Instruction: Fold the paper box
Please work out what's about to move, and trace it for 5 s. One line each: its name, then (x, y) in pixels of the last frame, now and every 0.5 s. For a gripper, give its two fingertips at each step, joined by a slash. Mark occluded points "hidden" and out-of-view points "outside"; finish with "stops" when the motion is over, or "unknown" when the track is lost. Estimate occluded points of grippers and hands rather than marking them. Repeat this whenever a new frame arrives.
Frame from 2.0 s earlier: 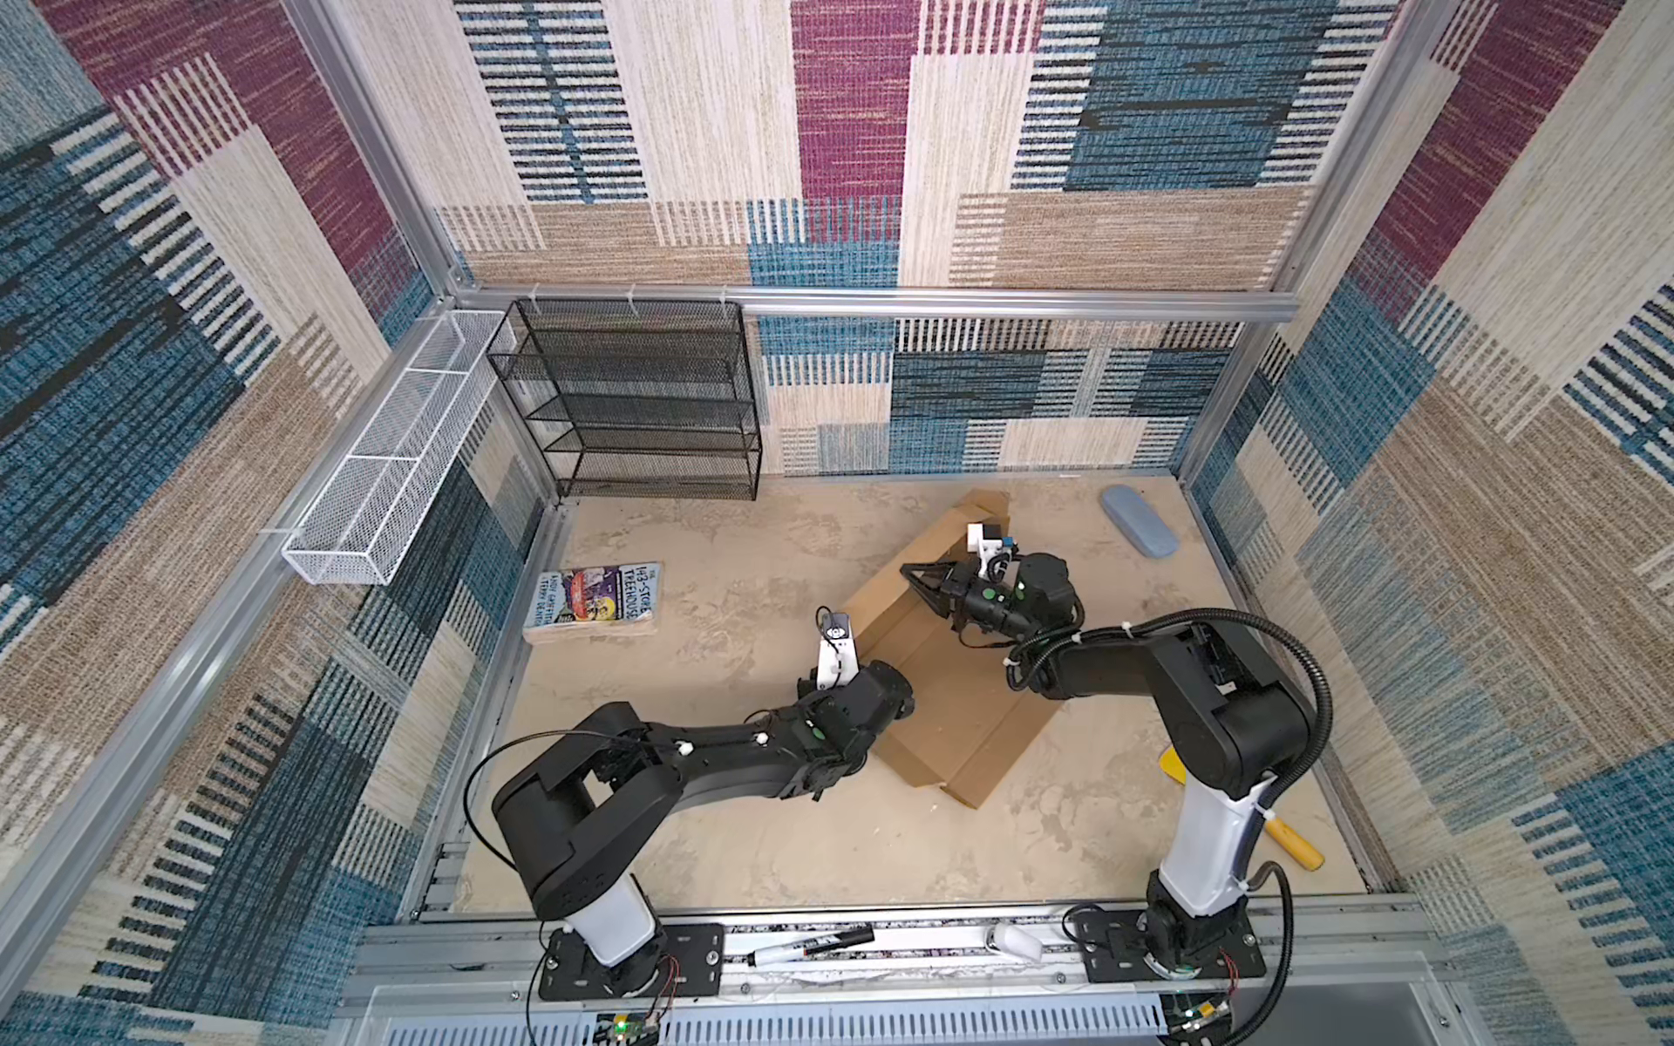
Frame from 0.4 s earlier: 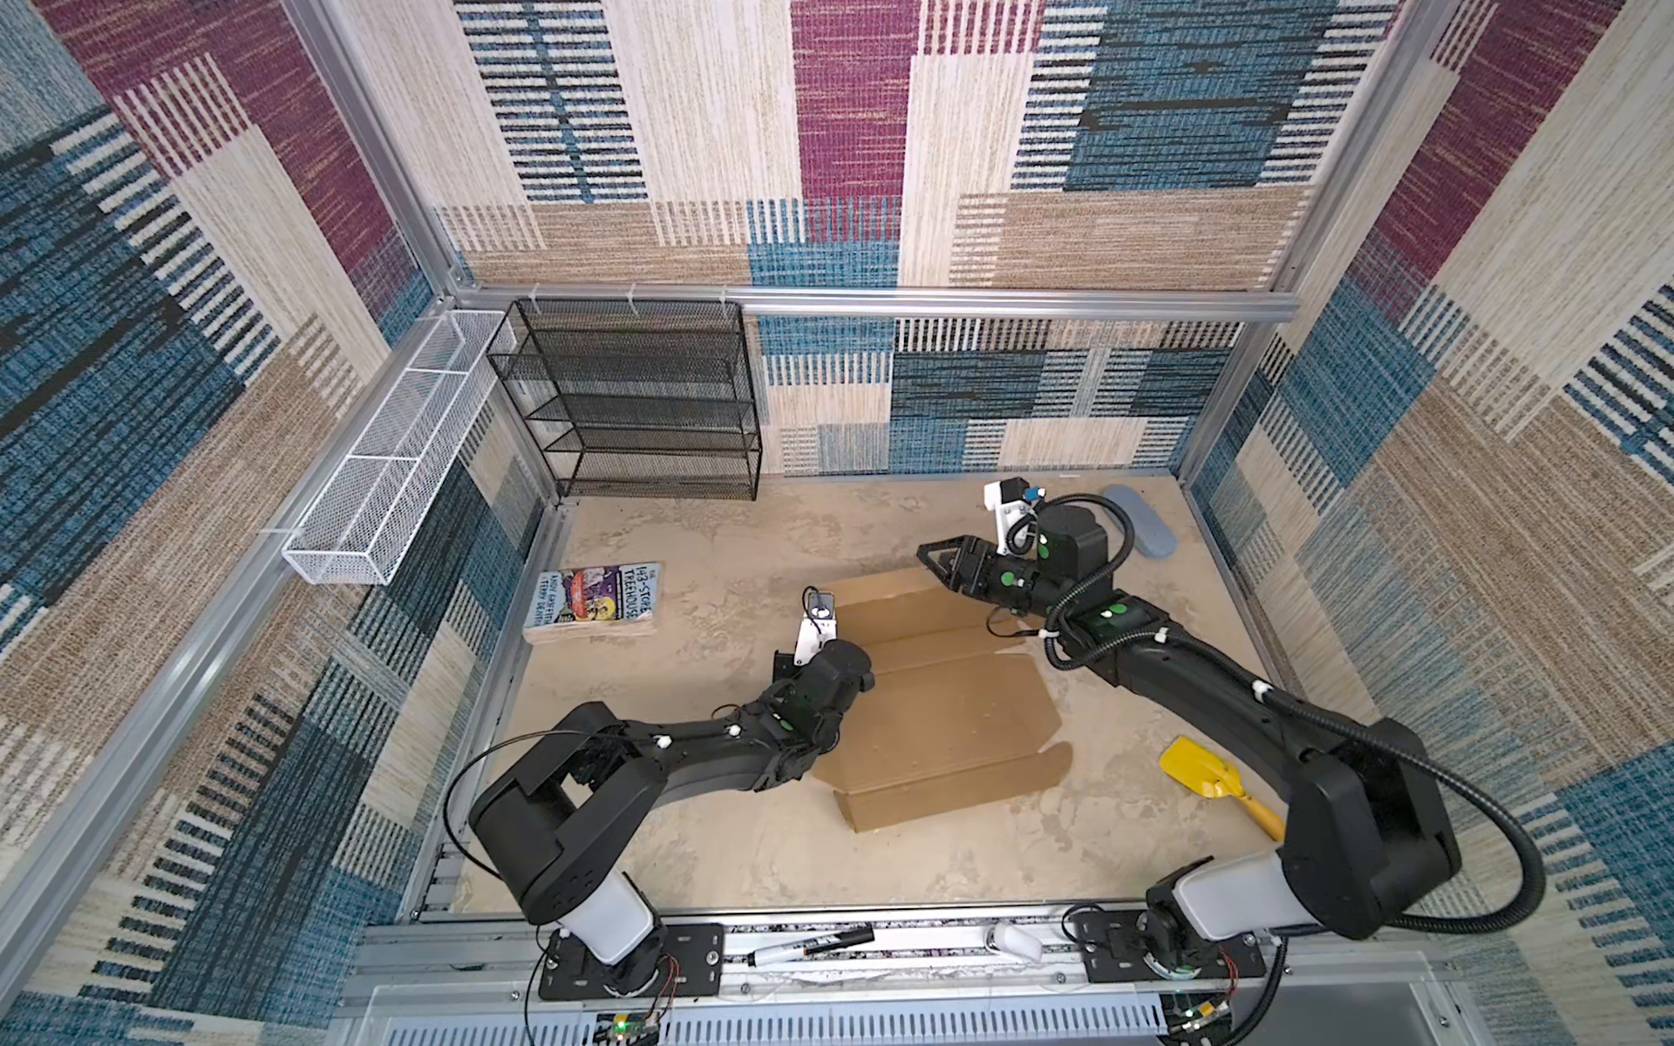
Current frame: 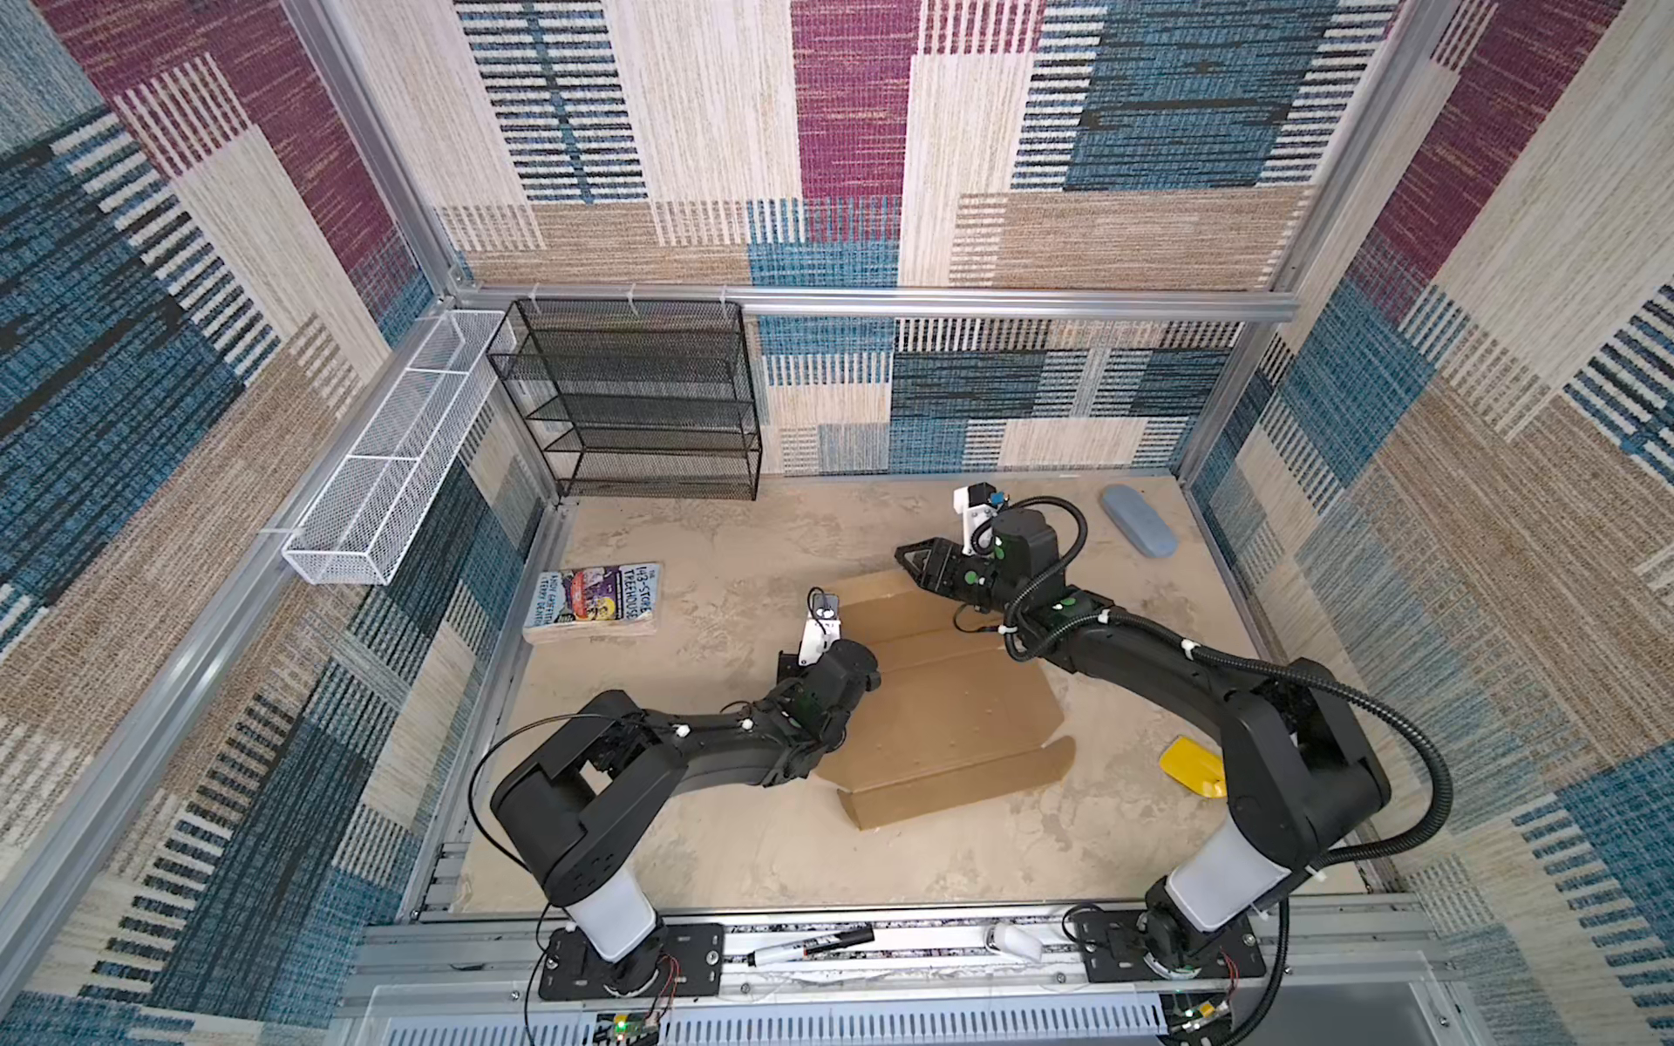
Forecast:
robot's right gripper: (898, 551)/(914, 557) (893, 560)/(907, 565) (895, 560)/(908, 566) (895, 560)/(908, 565) (892, 555)/(910, 563) (893, 551)/(916, 559) (903, 521)/(936, 526) (976, 548)/(1033, 550) (973, 575)/(1025, 575) (965, 577)/(1008, 578) (968, 574)/(994, 576)

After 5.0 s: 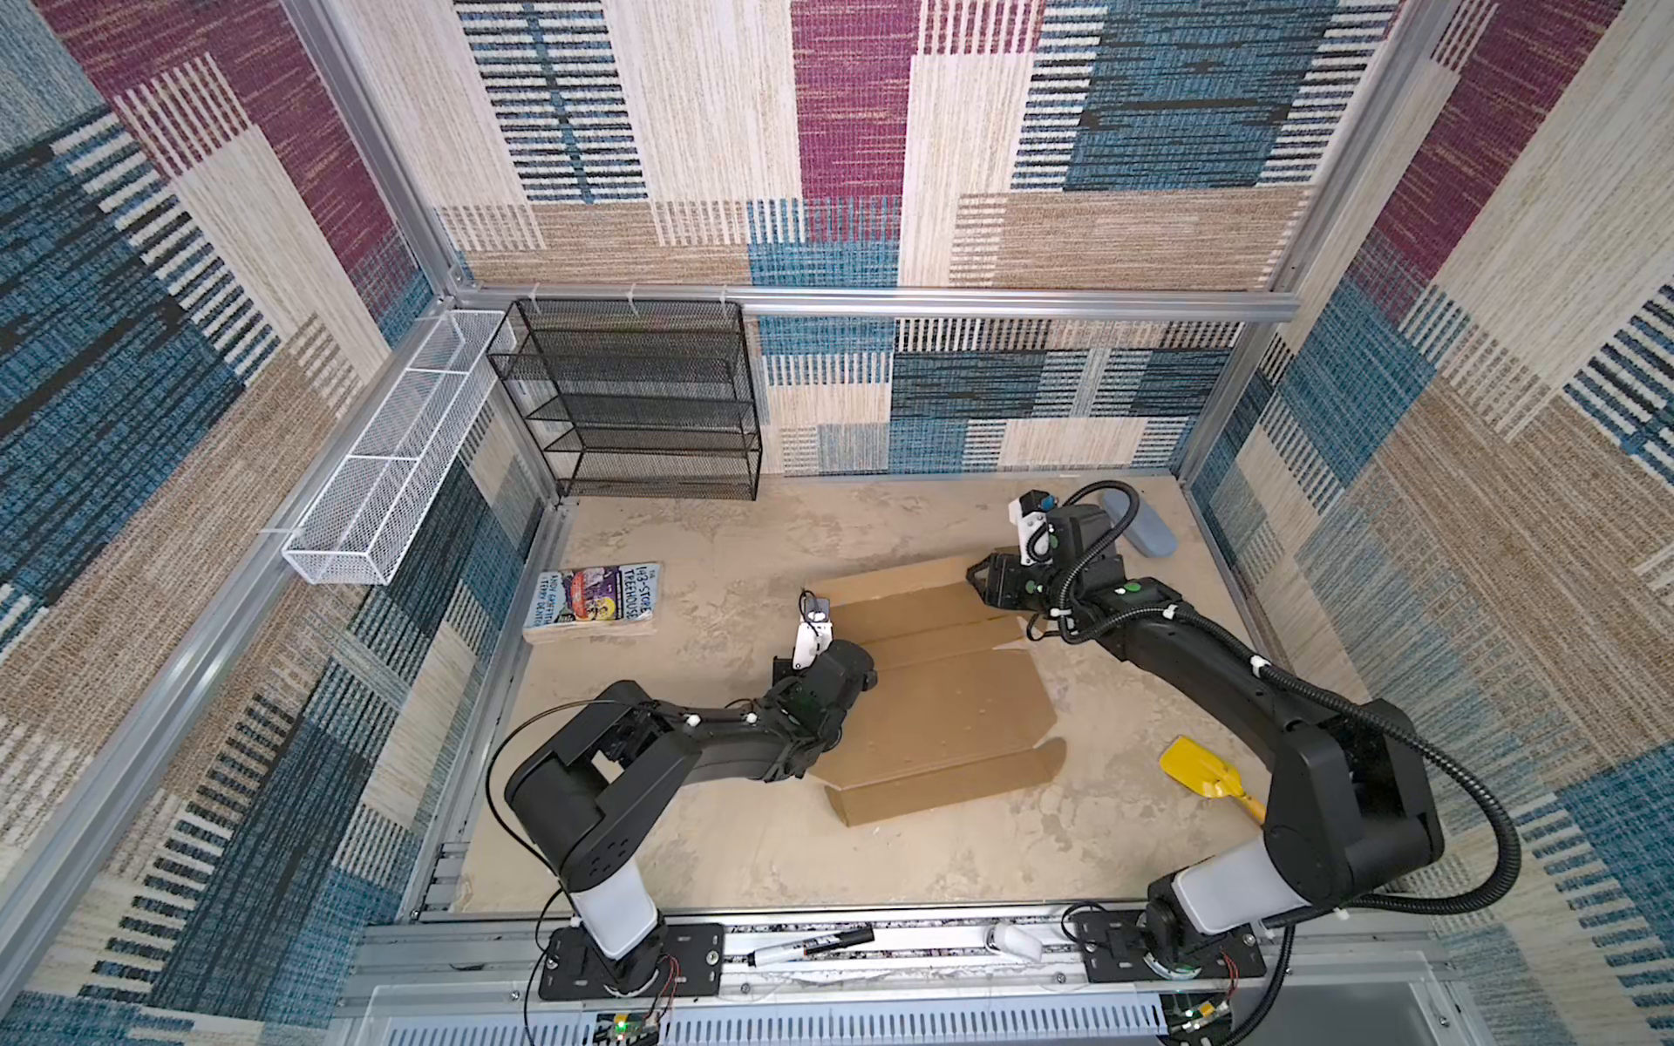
robot's right gripper: (968, 574)/(994, 576) (970, 570)/(1017, 573) (984, 646)/(1035, 650) (977, 650)/(1028, 656) (976, 643)/(1028, 648) (970, 641)/(1020, 647) (961, 631)/(1010, 634) (960, 631)/(1009, 632) (965, 642)/(1016, 644) (965, 637)/(1017, 641) (957, 630)/(1006, 631)

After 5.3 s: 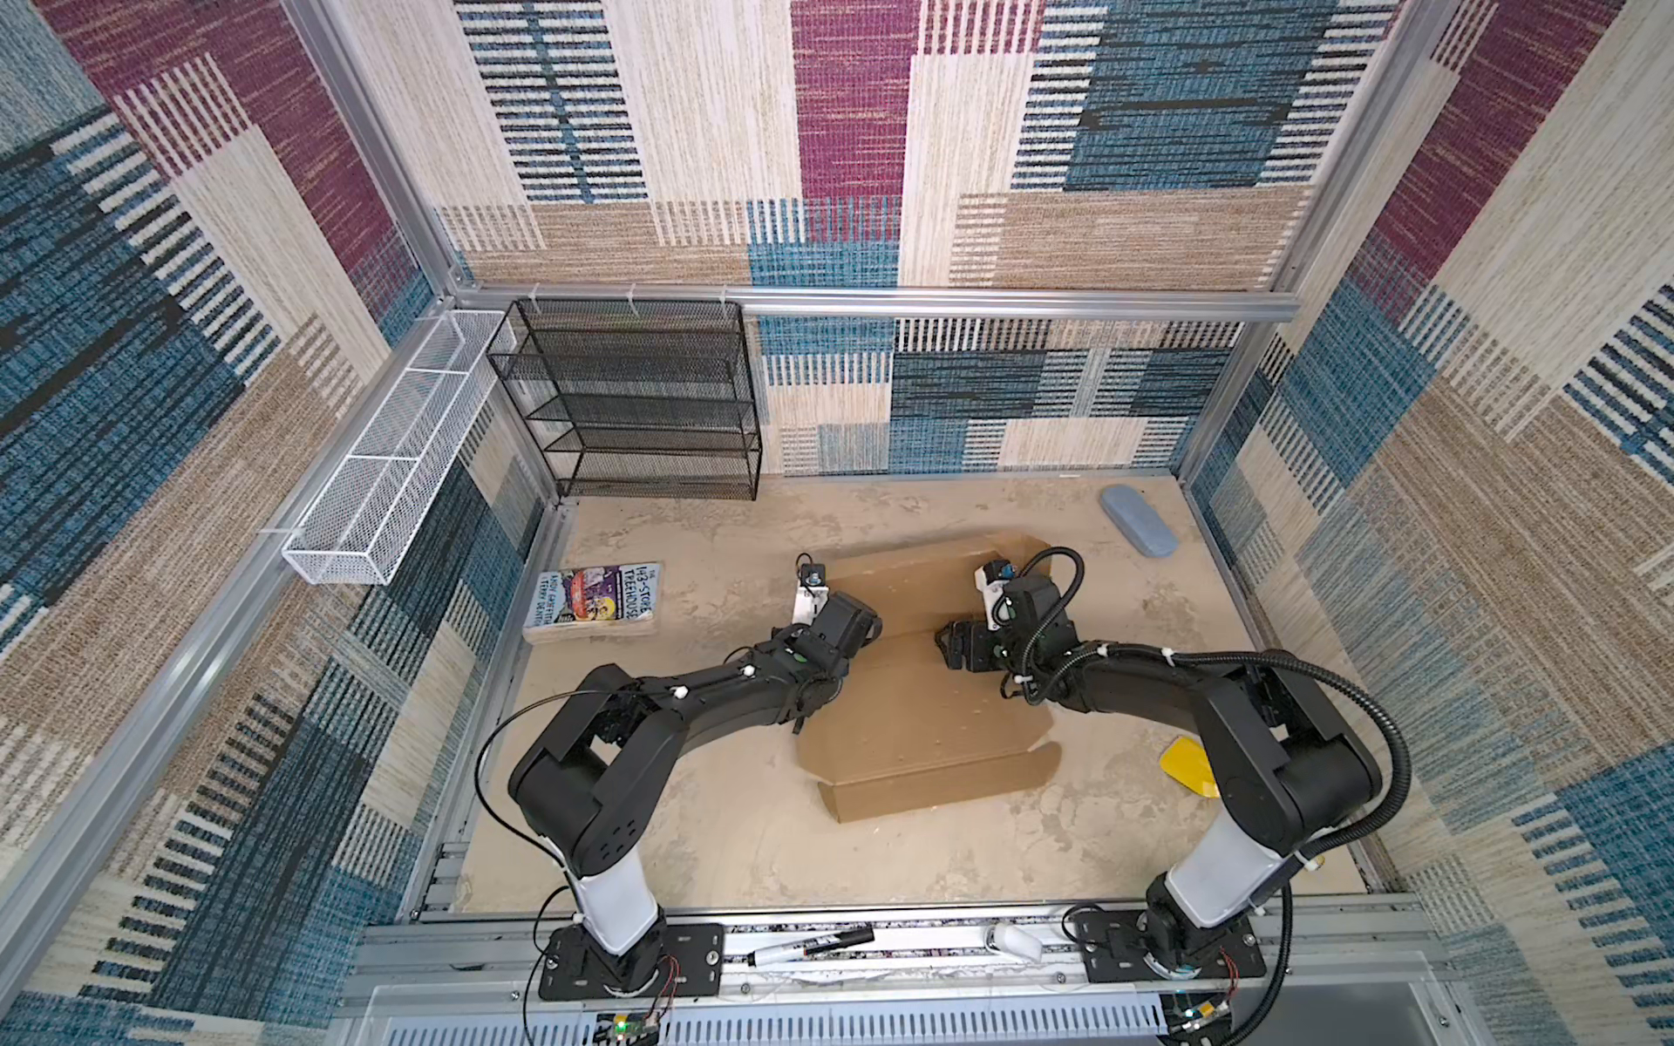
robot's right gripper: (937, 637)/(985, 634) (930, 638)/(978, 634) (958, 627)/(1008, 624) (1010, 613)/(1059, 614) (1009, 592)/(1045, 591) (1016, 586)/(1032, 585) (1021, 587)/(1022, 587) (1009, 595)/(1011, 595) (981, 605)/(983, 605) (986, 625)/(988, 624) (988, 631)/(991, 630)

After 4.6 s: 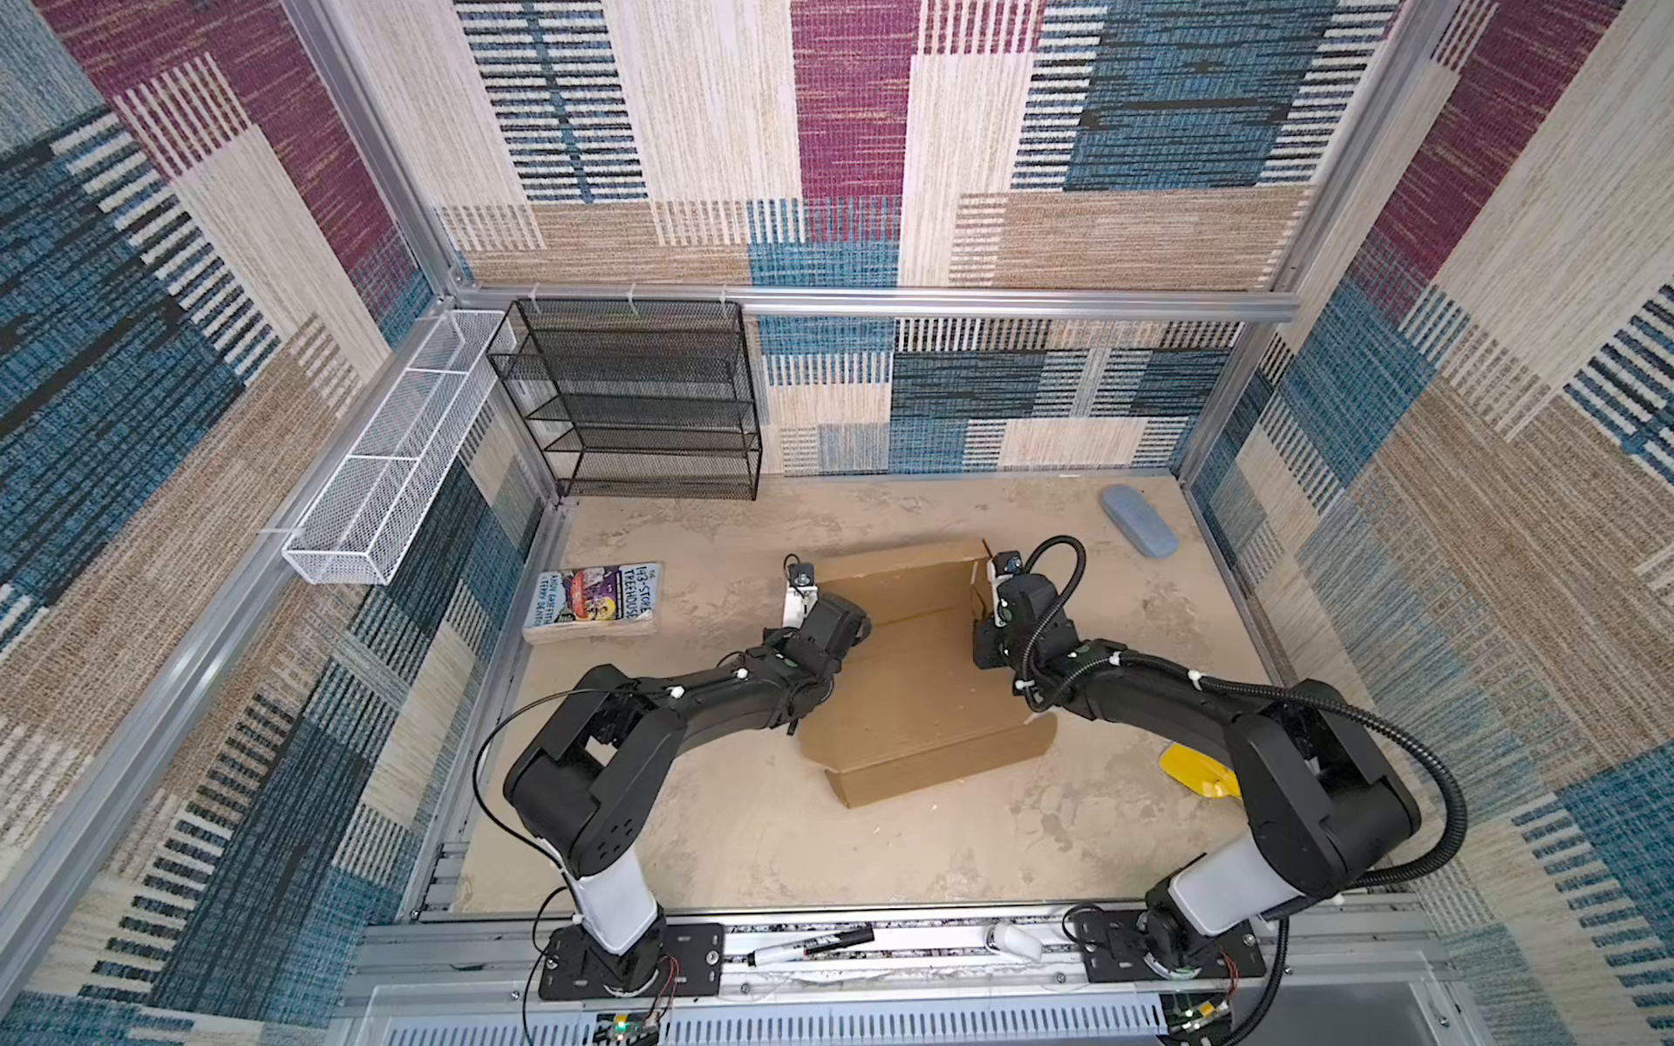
robot's right gripper: (986, 628)/(988, 628) (990, 637)/(994, 637) (988, 640)/(997, 639) (981, 642)/(1007, 639) (969, 645)/(1011, 638) (983, 641)/(1029, 633) (1081, 553)/(1138, 564) (1064, 569)/(1114, 571) (1042, 561)/(1086, 551) (1031, 558)/(1071, 544) (1012, 565)/(1050, 547)

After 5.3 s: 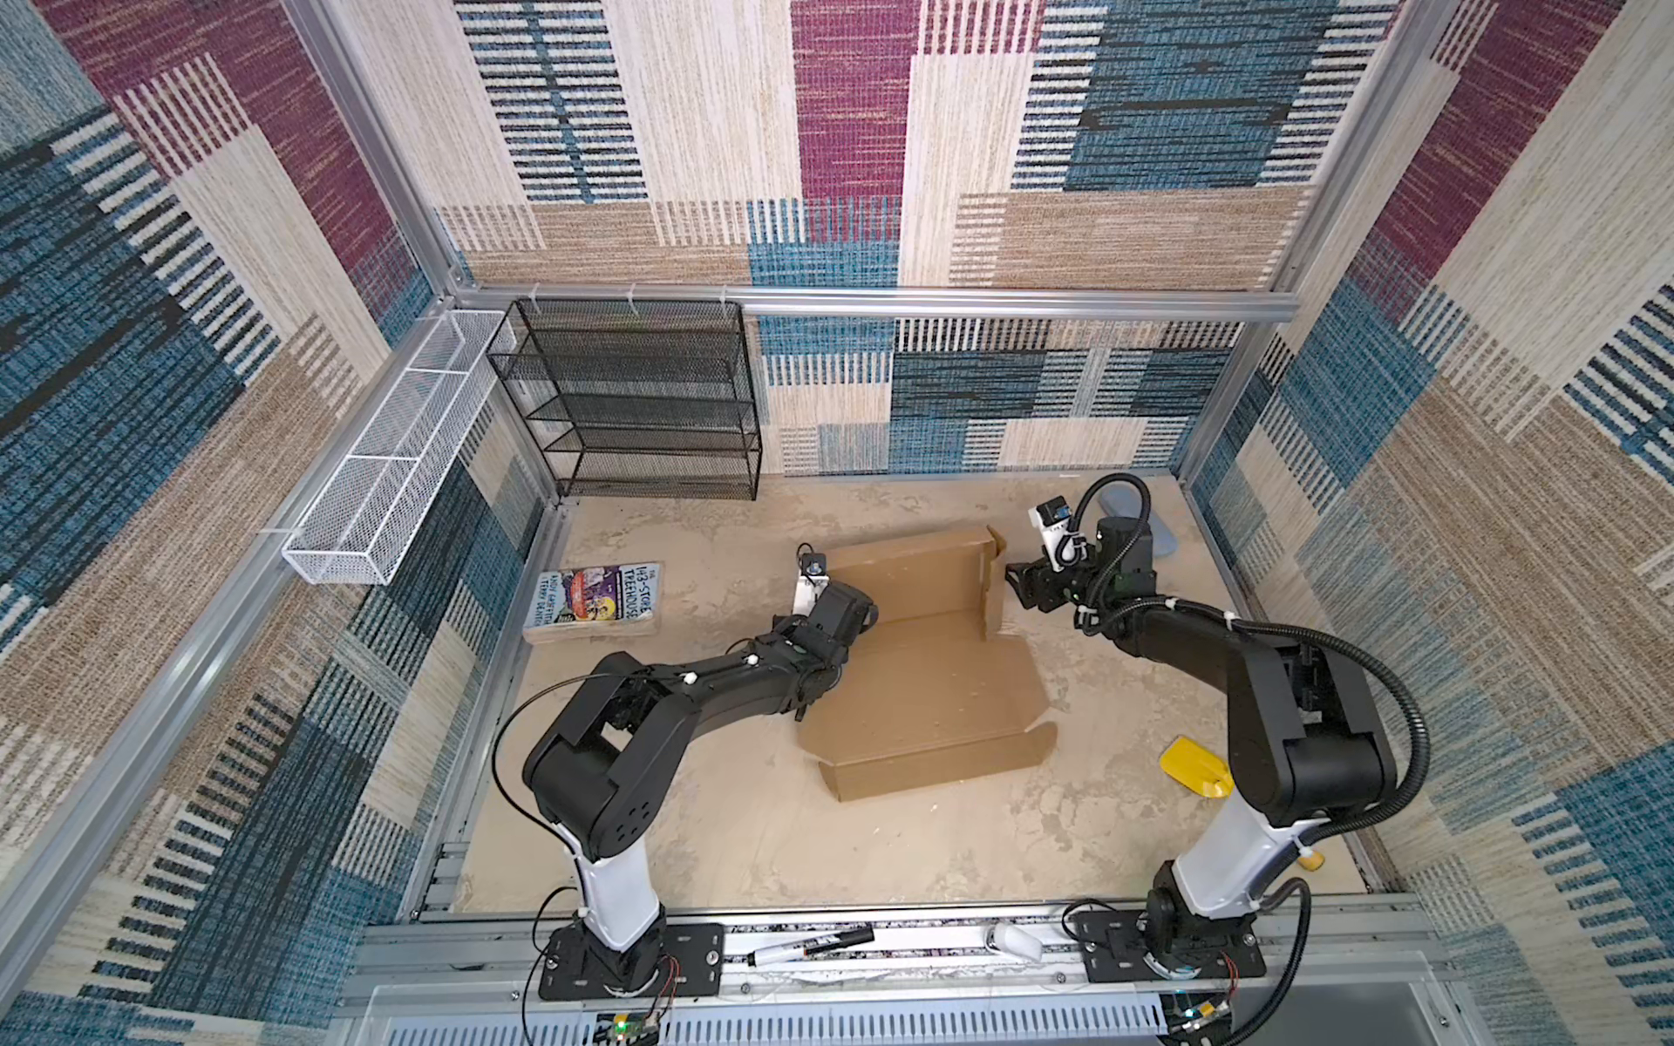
robot's right gripper: (1004, 568)/(1042, 550) (995, 583)/(1034, 565) (987, 592)/(1025, 575) (959, 590)/(992, 572) (961, 585)/(989, 573) (960, 588)/(986, 576) (952, 599)/(989, 581) (950, 609)/(987, 587) (966, 601)/(989, 588) (970, 587)/(993, 578) (976, 580)/(989, 576)

